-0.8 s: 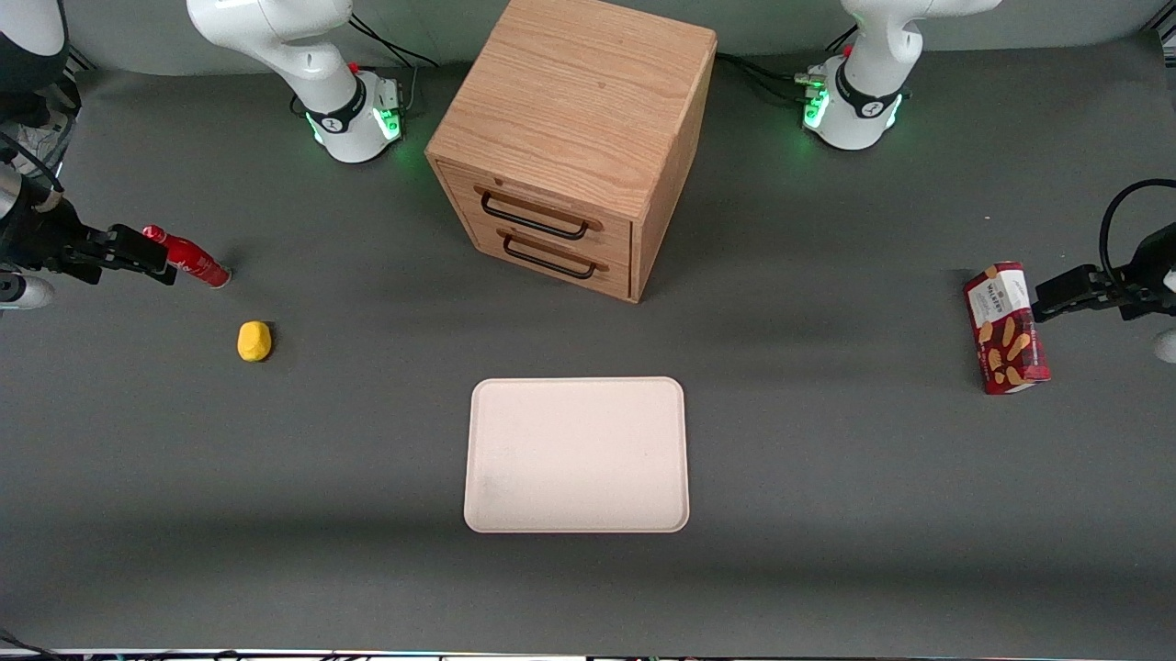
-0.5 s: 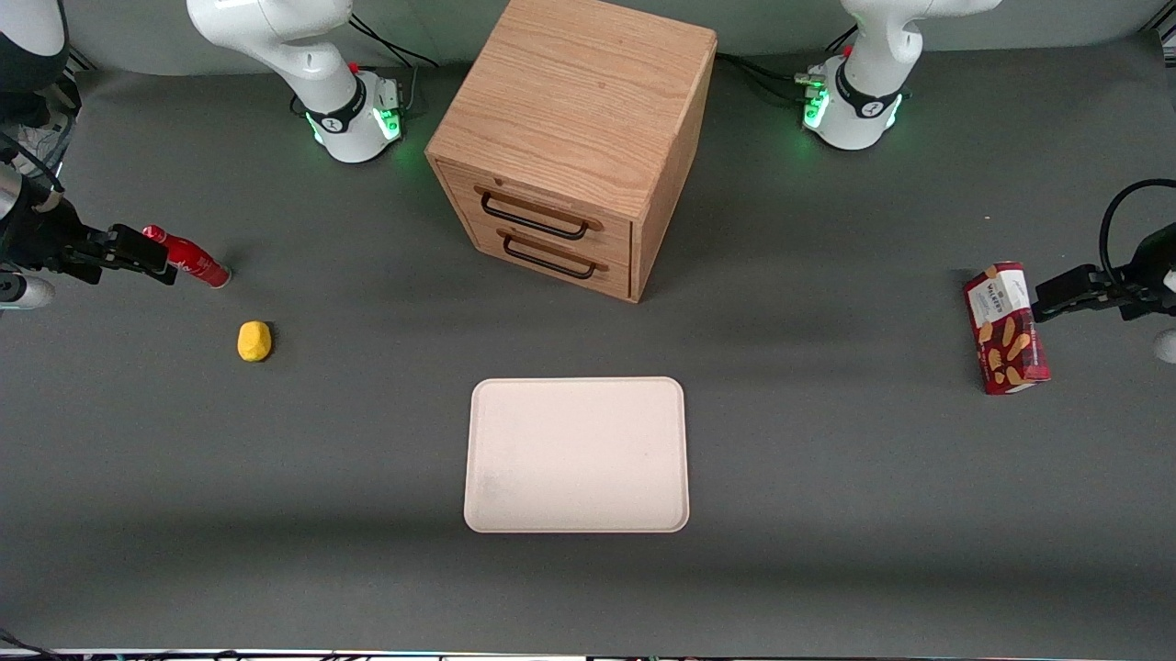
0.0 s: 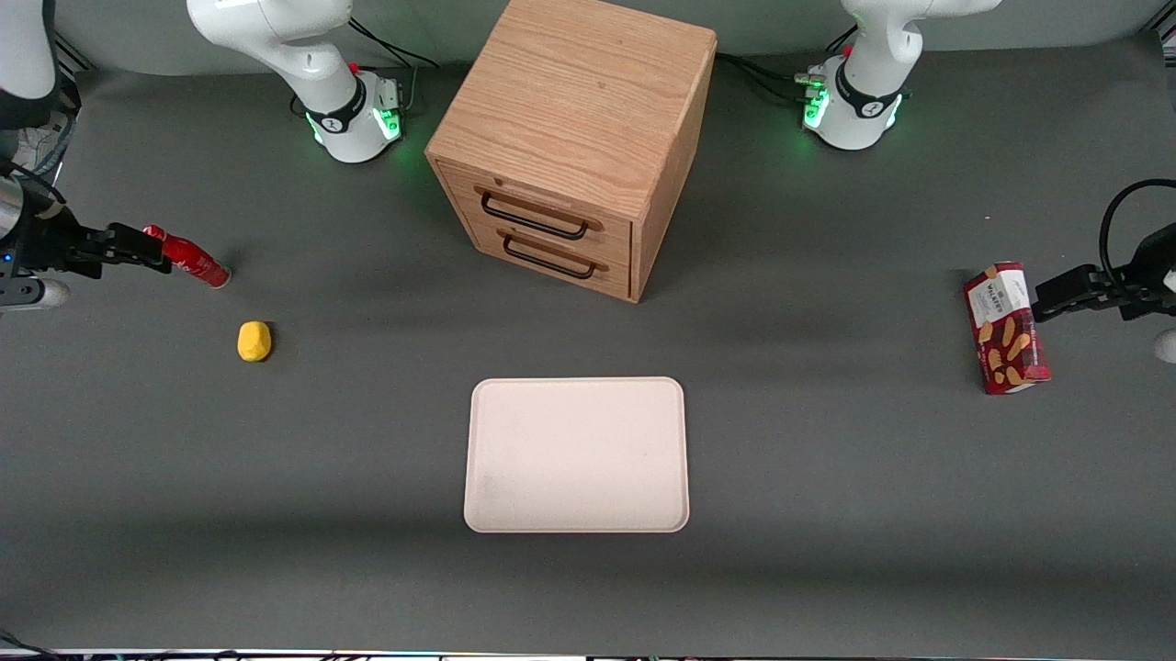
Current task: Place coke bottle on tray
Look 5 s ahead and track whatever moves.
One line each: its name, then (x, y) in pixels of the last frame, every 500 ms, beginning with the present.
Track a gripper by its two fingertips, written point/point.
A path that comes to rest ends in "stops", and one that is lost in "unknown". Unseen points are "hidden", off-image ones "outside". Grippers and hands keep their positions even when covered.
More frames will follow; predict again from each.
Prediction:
red coke bottle: (189, 257) (189, 257) (189, 257) (189, 257) (189, 257) (189, 257) (189, 257) (189, 257) (171, 267) (124, 263) (159, 295)
gripper: (103, 272)/(167, 267) (87, 256)/(146, 242) (109, 262)/(161, 245) (126, 253)/(173, 236) (133, 250)/(180, 234) (137, 247)/(182, 232) (154, 246)/(179, 238) (157, 246)/(174, 241) (142, 254)/(160, 248) (86, 251)/(108, 244) (50, 264)/(78, 253)

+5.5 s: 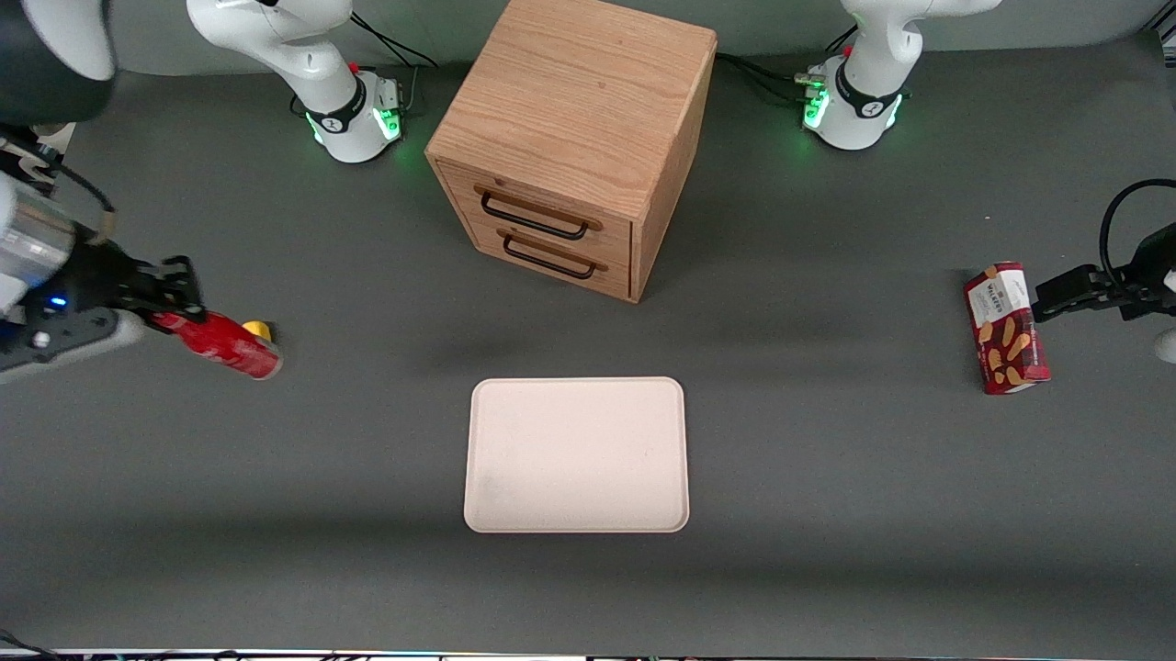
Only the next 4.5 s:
red coke bottle: (222, 342) (371, 414) (454, 463) (485, 484) stops
gripper: (183, 327)/(210, 319) (337, 397)/(362, 393) (437, 451)/(459, 448) (462, 470)/(482, 467) (463, 473)/(488, 469) (449, 475)/(501, 467) (438, 473)/(496, 465) (331, 403)/(392, 405) (217, 290)/(279, 293) (146, 218)/(207, 216)

